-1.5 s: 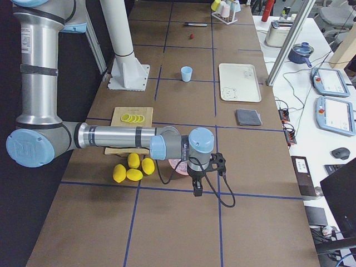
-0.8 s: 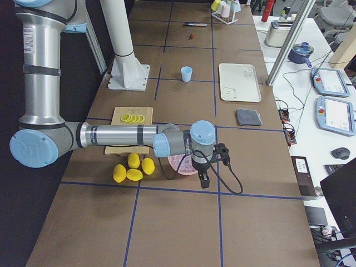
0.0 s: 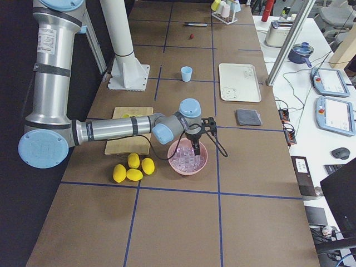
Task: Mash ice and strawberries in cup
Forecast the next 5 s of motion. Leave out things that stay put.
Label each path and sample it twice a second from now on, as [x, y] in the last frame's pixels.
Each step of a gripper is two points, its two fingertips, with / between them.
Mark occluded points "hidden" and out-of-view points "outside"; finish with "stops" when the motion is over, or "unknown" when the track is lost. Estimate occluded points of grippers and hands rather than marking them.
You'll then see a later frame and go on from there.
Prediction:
clear ice cube: [187, 158] [187, 158] [187, 158] [187, 157] [188, 151] [196, 127] [200, 102] [195, 86] [191, 71] hidden hidden
robot's right gripper: [194, 138]/[198, 153] [189, 138]/[192, 152] [186, 144]/[188, 156] [185, 147]/[187, 158] [186, 149]/[187, 152] [194, 130]/[195, 134] [199, 99]/[200, 102] [194, 78]/[195, 81] [189, 65]/[189, 68] [187, 65]/[187, 67] [185, 65]/[184, 72]

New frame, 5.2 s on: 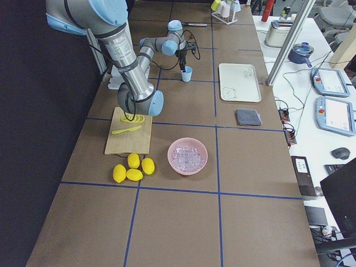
clear ice cube: [184, 166] [184, 166] [184, 166] [184, 166] [184, 166] [184, 166] [184, 166] [184, 166] [184, 163] [186, 156] [192, 139]
robot's right gripper: [185, 63]/[185, 72] [193, 66]/[193, 75] [204, 84]/[206, 93] [207, 110]/[212, 123] [196, 136]/[202, 151] [191, 144]/[195, 158] [183, 149]/[187, 163] [180, 156]/[183, 168] [180, 158]/[182, 166] [182, 157]/[183, 160] [191, 133]/[192, 137]

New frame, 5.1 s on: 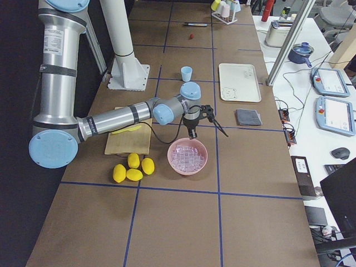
clear ice cube: [193, 137] [191, 109] [189, 81] [187, 66] hidden hidden hidden hidden hidden hidden hidden
robot's right gripper: [193, 129]/[194, 132] [196, 96]/[197, 99] [191, 71]/[191, 73] [185, 65]/[185, 68] [185, 64]/[184, 69] [185, 61]/[184, 70] [196, 67]/[195, 76] [203, 89]/[204, 99] [197, 124]/[201, 137] [189, 145]/[193, 159] [190, 151]/[194, 165]

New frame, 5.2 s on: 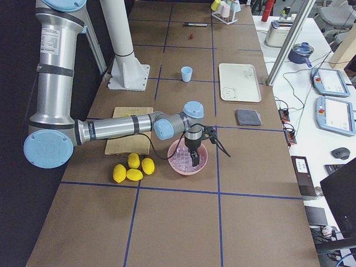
clear ice cube: [194, 165] [194, 165] [195, 162] [199, 151] [200, 135] [197, 109] [194, 84] [191, 65] [187, 66] hidden hidden
robot's right gripper: [191, 153]/[195, 165] [190, 154]/[193, 166] [189, 156]/[192, 166] [191, 158]/[192, 161] [201, 133]/[202, 136] [202, 95]/[203, 98] [197, 72]/[197, 74] [190, 63]/[190, 66] [187, 65]/[187, 67] [185, 64]/[184, 69] [186, 60]/[185, 68]

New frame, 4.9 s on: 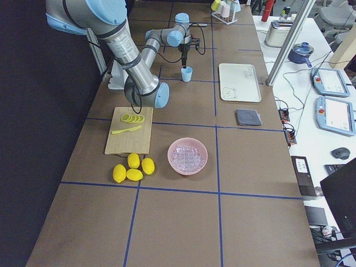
robot's left gripper: outside/[193, 1] outside/[194, 0] outside outside outside outside outside/[201, 3] [199, 16]/[197, 20] [196, 28]/[194, 33] [194, 34]/[192, 39] [193, 36]/[191, 41]
robot's right gripper: [185, 60]/[184, 69] [197, 61]/[197, 70] [211, 83]/[214, 93] [205, 115]/[211, 128] [188, 150]/[193, 167] [175, 166]/[176, 185] stops

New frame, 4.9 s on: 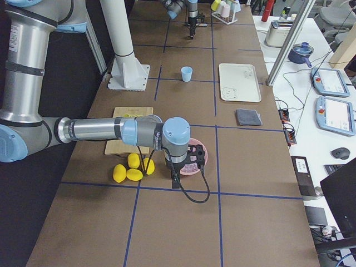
red strawberry: [191, 37] [191, 37] [192, 38] [194, 41] [196, 44] [194, 50] [189, 61] hidden hidden hidden hidden
robot's left gripper: [193, 36]/[191, 41] [192, 38]/[191, 40] [192, 38]/[191, 39] [196, 37]/[195, 39] [200, 40]/[200, 42] [193, 51]/[194, 53] [188, 62]/[189, 64] [186, 67]/[186, 69] [186, 63]/[186, 70] [188, 52]/[187, 59] [198, 26]/[195, 33]

